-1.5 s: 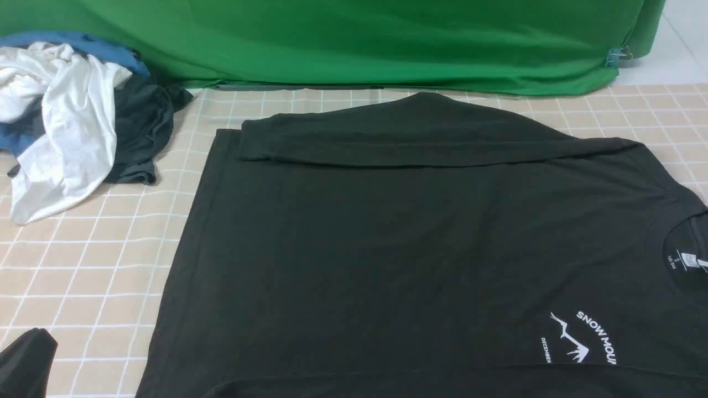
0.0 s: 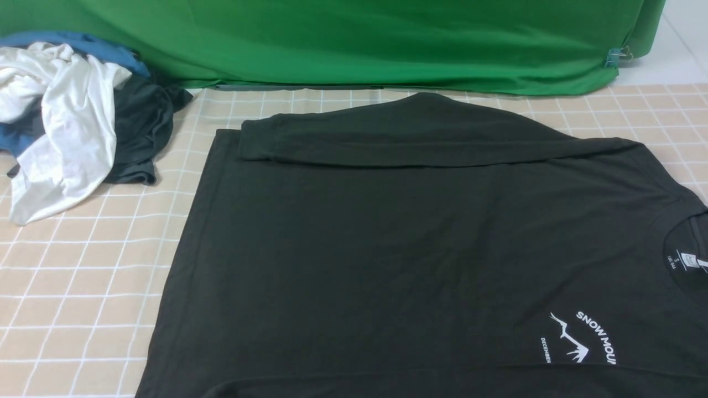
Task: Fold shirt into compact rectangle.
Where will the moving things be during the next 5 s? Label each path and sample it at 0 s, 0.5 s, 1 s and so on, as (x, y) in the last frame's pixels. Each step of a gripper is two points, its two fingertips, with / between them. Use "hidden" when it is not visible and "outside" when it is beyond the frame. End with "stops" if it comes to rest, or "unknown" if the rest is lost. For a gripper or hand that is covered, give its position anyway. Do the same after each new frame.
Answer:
robot's left gripper: outside outside (103, 300)/(104, 299) (156, 370)/(157, 370) (175, 388)/(205, 396) outside outside (191, 240)/(200, 242) (216, 209)/(223, 212) (225, 205)/(232, 208) (174, 189)/(205, 196)
robot's right gripper: outside outside outside (700, 229)/(704, 227) (585, 244)/(589, 242) stops

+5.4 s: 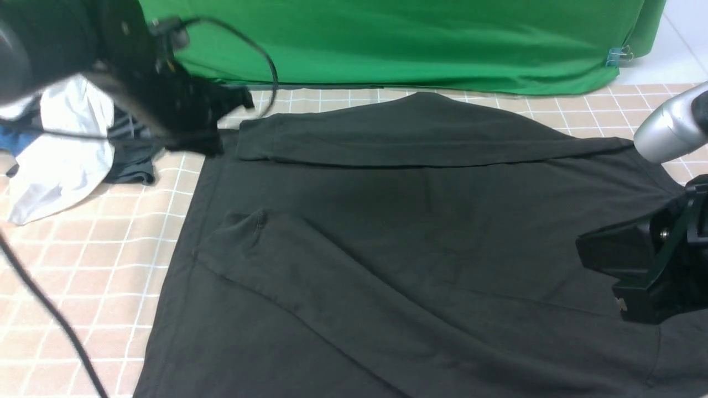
dark gray long-sleeve shirt: (431, 261) (431, 261) (431, 261) (428, 260) (425, 267) (423, 273) stops
robot's left gripper: (214, 147)/(216, 146) (231, 136)/(252, 131) (240, 141)/(259, 138) (241, 106)/(243, 106) (220, 121)/(223, 120) (185, 162)/(188, 162) (179, 200)/(182, 200) (169, 212)/(192, 210) (255, 215)/(256, 215) (262, 244)/(263, 244) (262, 244)/(263, 244)
robot's right gripper: (583, 247)/(592, 242) (583, 247)/(592, 242) (583, 247)/(592, 242) (584, 246)/(592, 241) (670, 196)/(681, 191) (690, 195)/(701, 190) (691, 195)/(702, 190) outside (665, 180)/(676, 182) (581, 193)/(617, 200) (590, 183)/(596, 183)

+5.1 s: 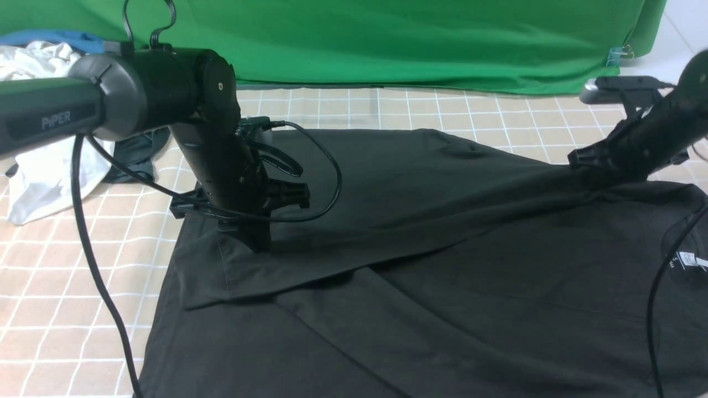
dark gray long-sleeve shirt: (423, 275) (422, 275) (421, 274) (421, 274) (421, 274) (421, 274) (420, 274) (419, 274) (419, 273) (418, 260) (416, 231)
robot's left gripper: (262, 244)/(263, 244) (253, 250)/(254, 250) (241, 228)/(242, 228) (164, 314)/(165, 313) outside outside outside outside outside (128, 263)/(131, 262) (149, 171)/(151, 170)
robot's right gripper: (590, 182)/(595, 182) (619, 185)/(626, 184) (613, 189)/(644, 186) (642, 173)/(645, 173) (649, 184)/(652, 184) (636, 192)/(639, 192) (676, 255)/(690, 254) outside/(665, 389) outside (657, 319)/(661, 317) (635, 213)/(639, 212)

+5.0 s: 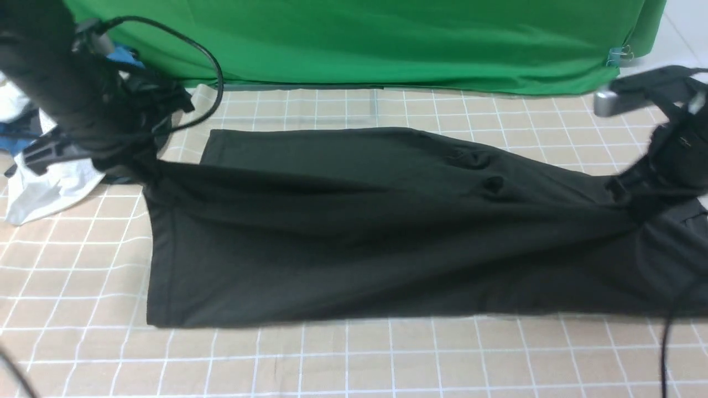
dark gray long-sleeve shirt: (416, 231) (414, 221) (414, 218) (414, 211) (414, 193) (418, 188) (425, 195) stops
robot's left gripper: (149, 171)/(151, 170) (180, 168)/(182, 167) (178, 148)/(181, 147) (178, 134)/(181, 133) (167, 78)/(170, 77) (191, 94)/(193, 93) (192, 95)/(209, 88) (252, 175)/(253, 175) (246, 206)/(247, 206) stops
robot's right gripper: (635, 213)/(639, 212) (578, 179)/(597, 174) (536, 200)/(563, 187) (550, 181)/(553, 179) (552, 120)/(556, 119) (537, 118)/(544, 115) (586, 110)/(595, 107) (696, 193)/outside (671, 215)/outside (688, 220)/(691, 220) (668, 209)/(707, 211)

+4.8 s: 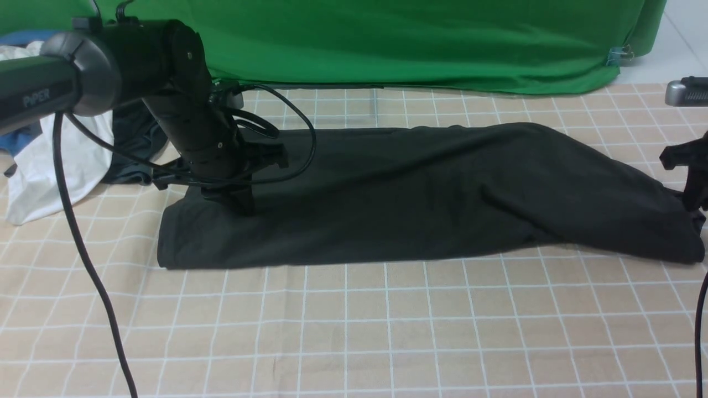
robot's left gripper: (246, 206)/(247, 206) (246, 206)/(247, 206) (246, 206)/(247, 206) (230, 166)/(231, 166) (202, 119)/(207, 117) (196, 131)/(230, 122) (215, 128)/(217, 127) (188, 99)/(191, 98) (180, 83)/(189, 81) (233, 115)/(234, 115) (214, 186)/(215, 186)
robot's right gripper: (685, 204)/(703, 205) (666, 220)/(679, 221) outside outside (701, 164)/outside (687, 155)/outside (687, 155)/(707, 153) (686, 150)/(707, 149) (678, 152)/outside (667, 208)/outside (668, 215)/(681, 216)

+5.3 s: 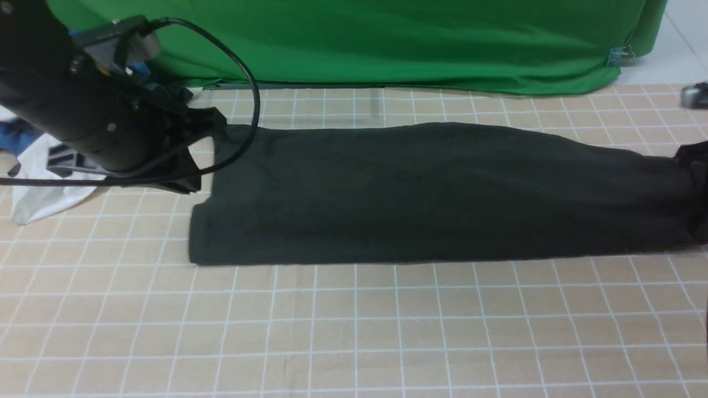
dark gray long-sleeve shirt: (445, 193) (451, 189) (411, 183) (390, 189) (368, 194) (358, 197) stops
robot's left gripper: (190, 180)/(191, 180) (171, 161)/(173, 161) (172, 161)/(173, 160) (172, 159)/(174, 159) (176, 159)/(177, 158) (186, 146)/(187, 145) (261, 177)/(262, 177) (267, 226)/(268, 226) stops
robot's right gripper: outside (706, 104)/outside (433, 58)/(443, 58) (289, 130)/(299, 130) (245, 156)/(261, 157) (301, 125)/(330, 122) (471, 75)/(475, 74) (431, 113)/(455, 98) (424, 139)/(444, 119) (438, 132)/(440, 130) (439, 101)/(440, 100)

